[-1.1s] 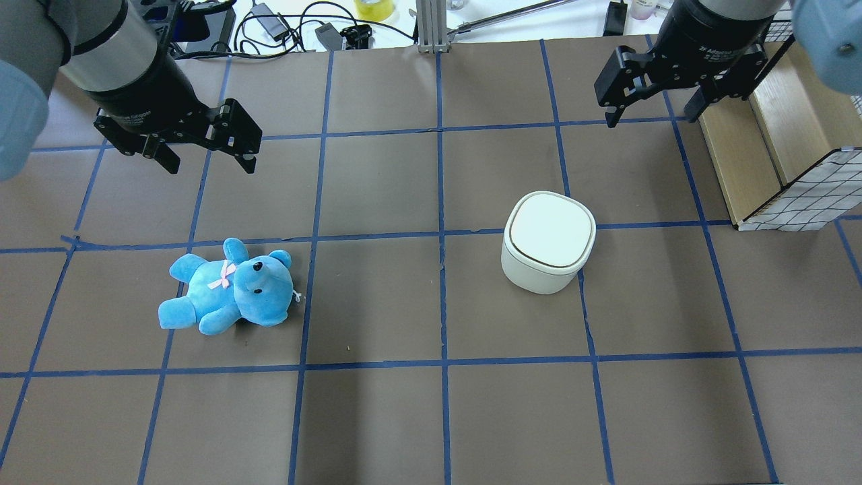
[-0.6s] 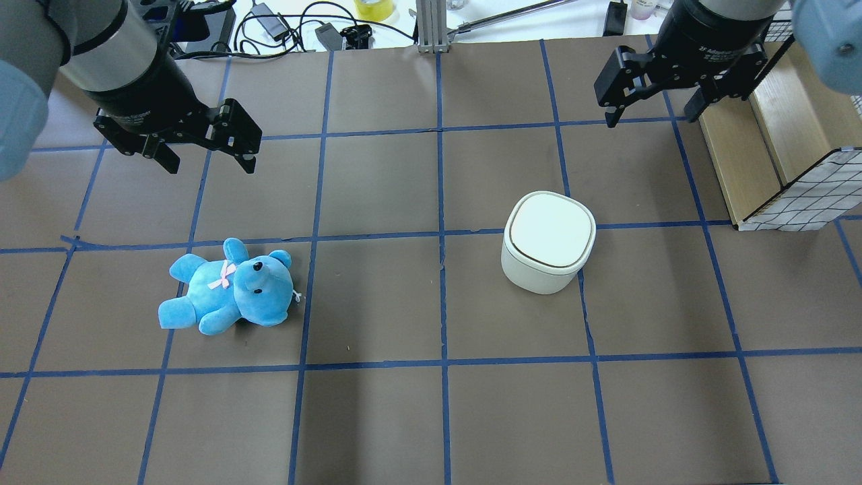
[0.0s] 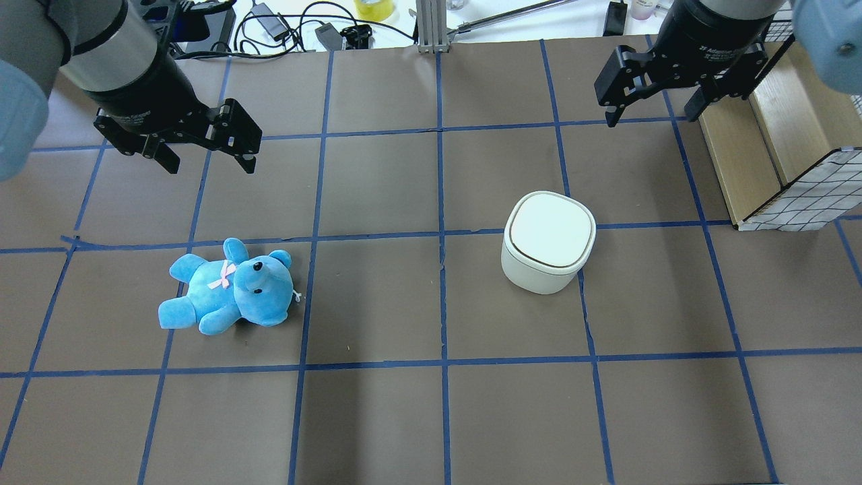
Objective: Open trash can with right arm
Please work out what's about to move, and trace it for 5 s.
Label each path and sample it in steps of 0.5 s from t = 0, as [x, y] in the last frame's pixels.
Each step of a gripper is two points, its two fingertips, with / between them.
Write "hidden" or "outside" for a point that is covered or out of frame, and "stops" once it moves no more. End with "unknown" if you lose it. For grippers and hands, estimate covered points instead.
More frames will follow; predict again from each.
robot's right gripper: [613, 119]/[686, 115] [613, 125]/[687, 121] [594, 130]/[666, 129] [582, 154]/[649, 155] [556, 161]/[617, 159] [557, 217]/[580, 216] [559, 252]/[559, 252] [558, 239]/[559, 239] [564, 229]/[564, 230] stops

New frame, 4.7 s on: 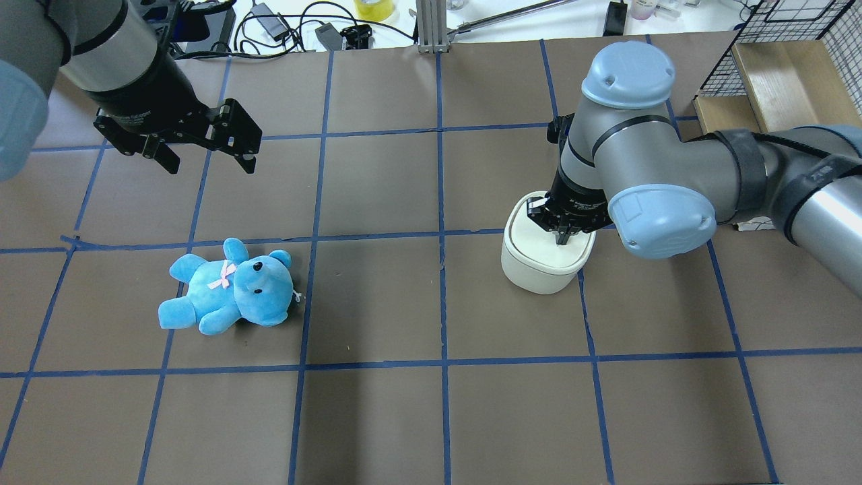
robot's right gripper: [562, 237]/[563, 237] [571, 230]/[572, 231] [580, 215]/[581, 215] [596, 189]/[597, 189] [592, 164]/[633, 161] [600, 145]/[672, 138] [599, 123]/[672, 118] [604, 113]/[677, 107] [628, 121]/[706, 111] [632, 129]/[711, 119] [626, 130]/[705, 121]

